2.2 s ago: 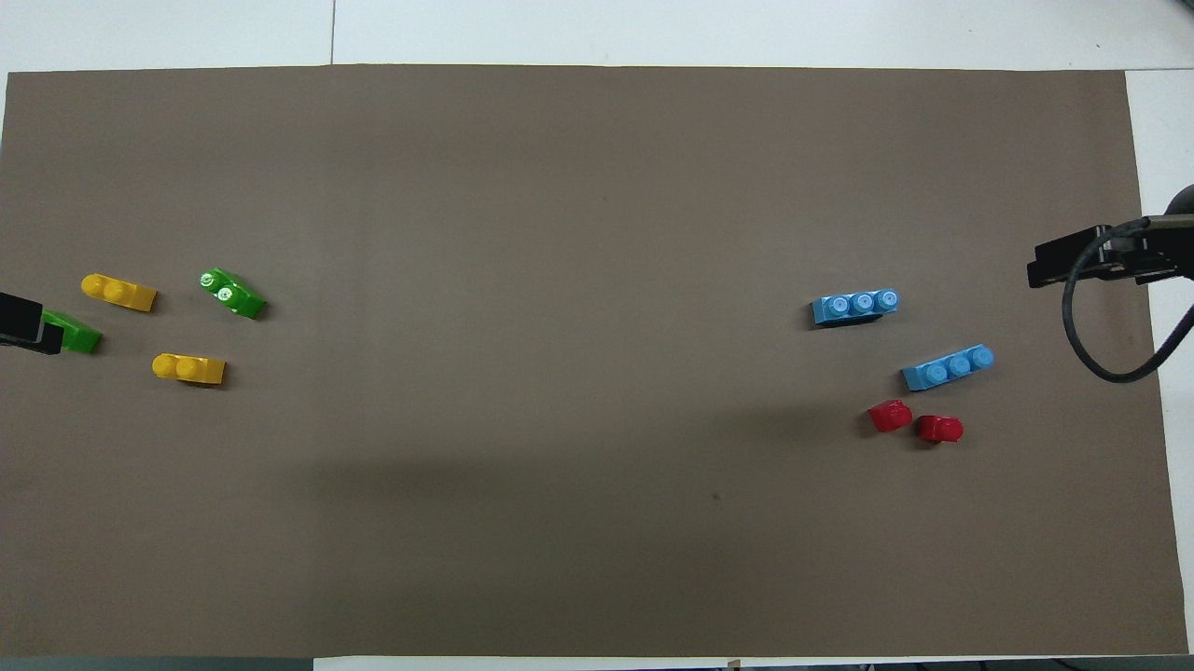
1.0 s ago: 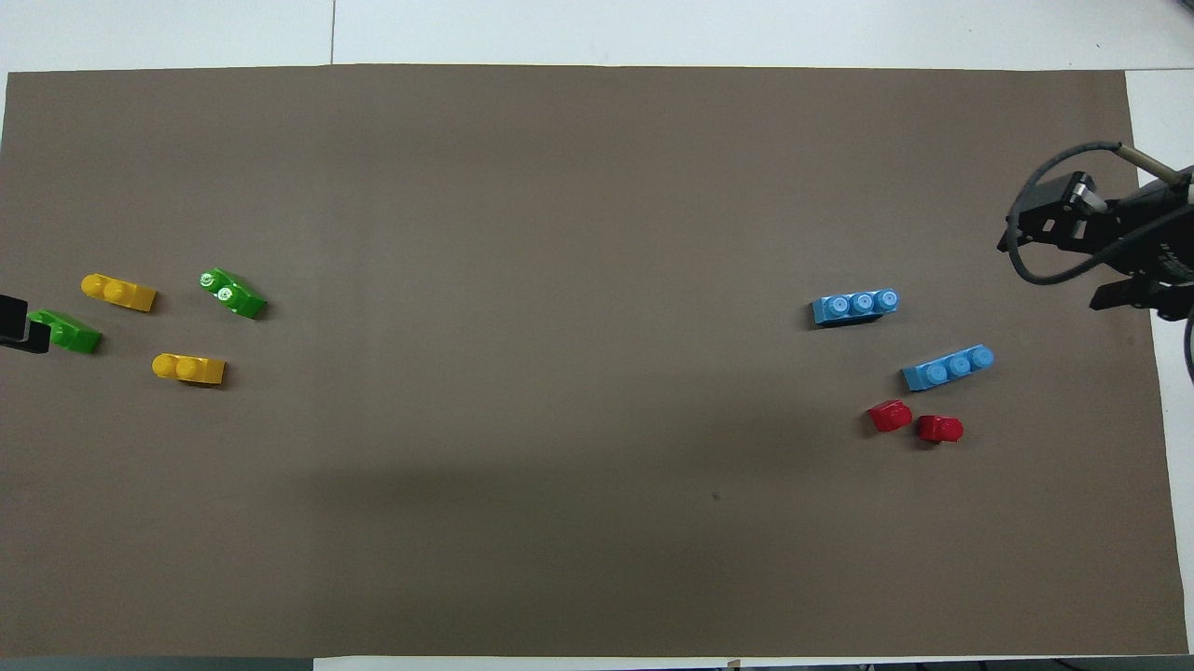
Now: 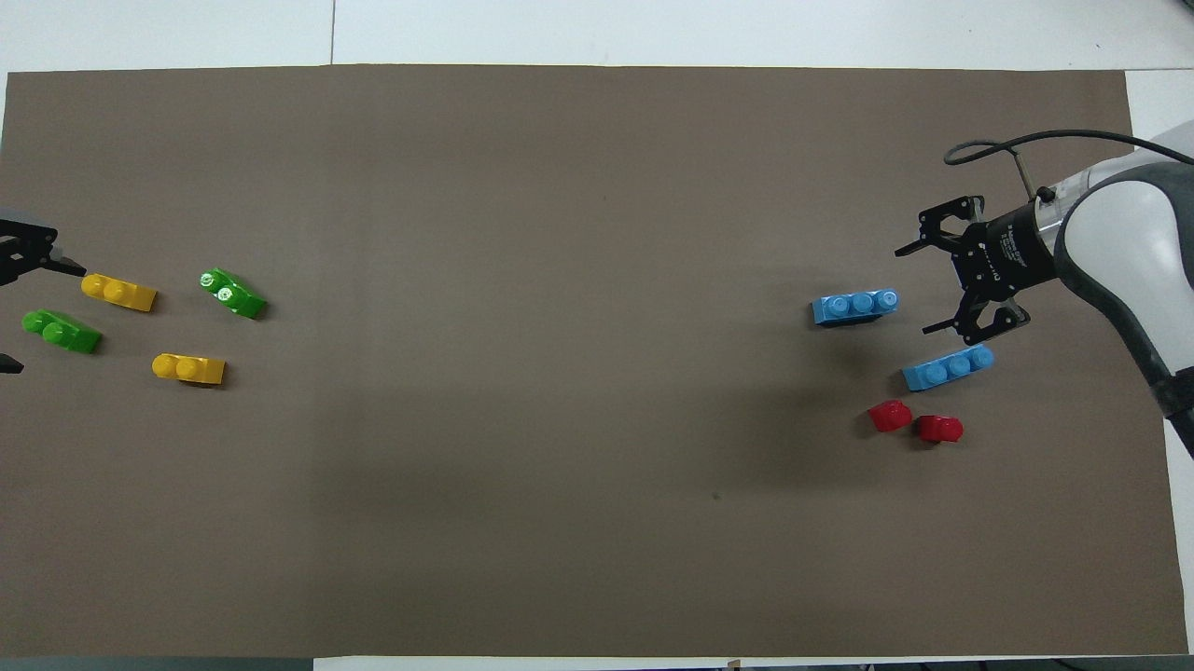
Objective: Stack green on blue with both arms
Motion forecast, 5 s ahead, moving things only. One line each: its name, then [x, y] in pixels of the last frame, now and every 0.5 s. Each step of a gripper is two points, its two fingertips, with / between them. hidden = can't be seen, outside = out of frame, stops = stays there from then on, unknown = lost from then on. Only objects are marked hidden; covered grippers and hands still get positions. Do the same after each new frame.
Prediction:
blue brick: [854, 308] [854, 308] [854, 308] [854, 308] [854, 308] [854, 307] [853, 306] [828, 275] [716, 270] [578, 326] [550, 377]
robot's left gripper: [65, 269]/[7, 358] [98, 270]/[56, 355] [161, 261]/[125, 333] [192, 252]/[157, 317] [213, 243]/[173, 301] [224, 242]/[182, 296] [234, 251]/[193, 303] [234, 261]/[203, 301] [228, 274]/[214, 293] [208, 264]/[195, 285] [194, 263]/[183, 290]
robot's right gripper: [927, 325]/[901, 255] [925, 323]/[906, 255] [917, 320]/[902, 253] [906, 325]/[894, 260] [886, 329]/[876, 265] [877, 330]/[866, 269] [871, 315]/[866, 278] [861, 291]/[858, 266] [727, 285]/[725, 255] [593, 345]/[596, 317] [573, 405]/[572, 379]

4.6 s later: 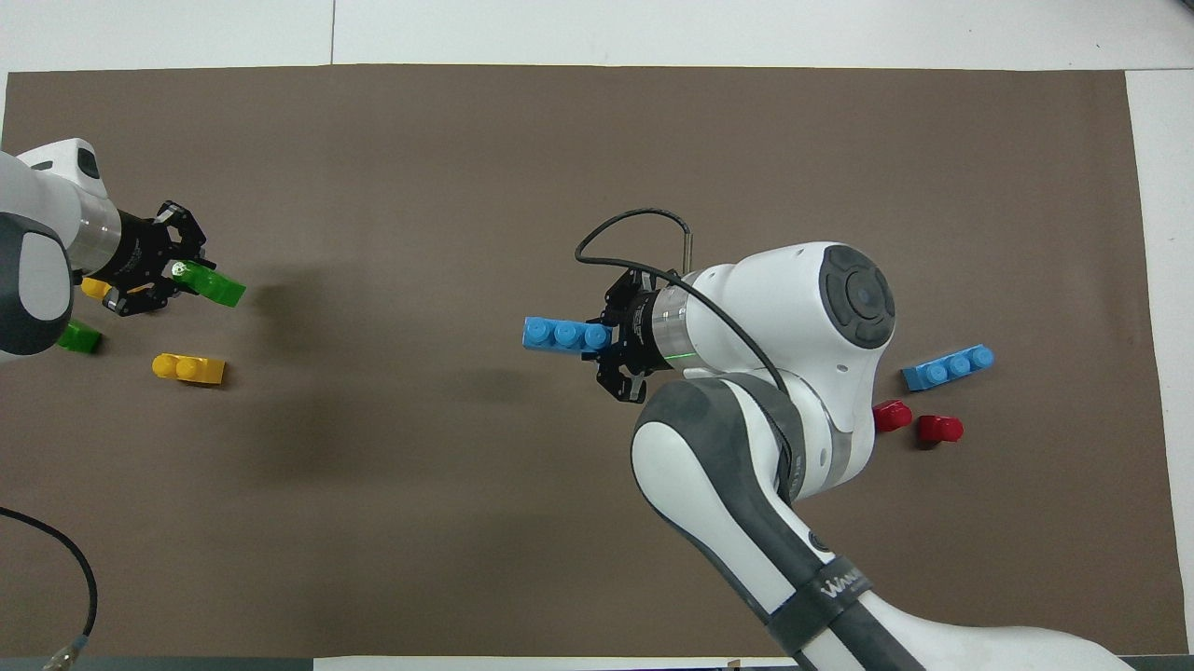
green brick: [209, 283] [236, 287] [323, 312] [443, 368] [502, 399] [519, 403] [527, 404] [533, 408] [538, 413] [543, 407] [547, 403]
blue brick: [567, 335] [548, 384] [537, 403] [540, 409] [545, 413] [550, 412] [553, 412] [554, 413] [555, 415] [557, 409] [560, 404]
robot's left gripper: [204, 263]/[191, 285] [204, 262]/[193, 289] [295, 283]/[288, 314] [458, 365]/[453, 393] [485, 381]/[482, 407] [504, 385]/[502, 411] [515, 388]/[513, 413] [518, 388]/[516, 413] [524, 396]/[521, 421] [492, 359]/[483, 422] [362, 309]/[350, 387]
robot's right gripper: [590, 354]/[593, 327] [569, 411]/[567, 385] [562, 413]/[561, 388] [557, 425]/[558, 400] [564, 423]/[565, 399] [571, 422]/[572, 398] [574, 422]/[575, 398] [574, 422]/[575, 398] [574, 424]/[574, 400] [592, 416]/[595, 377] [664, 386]/[669, 319]

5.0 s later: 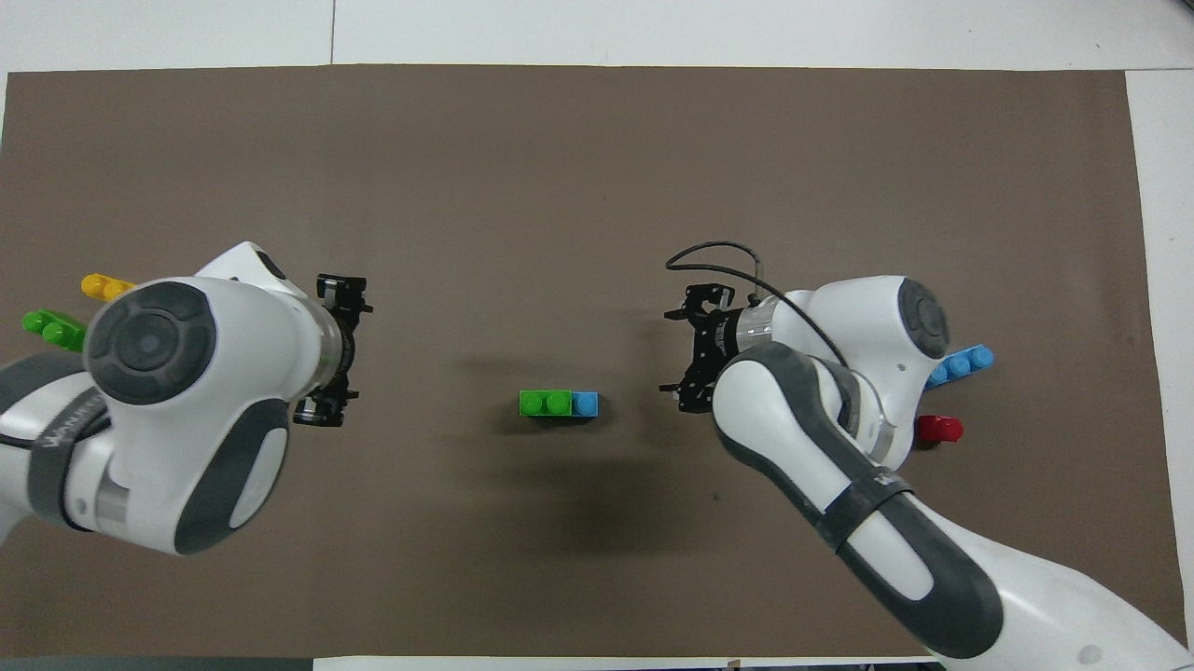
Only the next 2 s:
robot's left gripper: [362, 309]/[350, 387] [235, 271]/[197, 346] [170, 282]/[88, 326] [143, 309]/[42, 321] [106, 312]/[6, 327]
robot's right gripper: [664, 386]/[669, 319] [814, 368]/[794, 295] [956, 354]/[898, 286] [1072, 346]/[979, 320] [1104, 312]/[1004, 308]

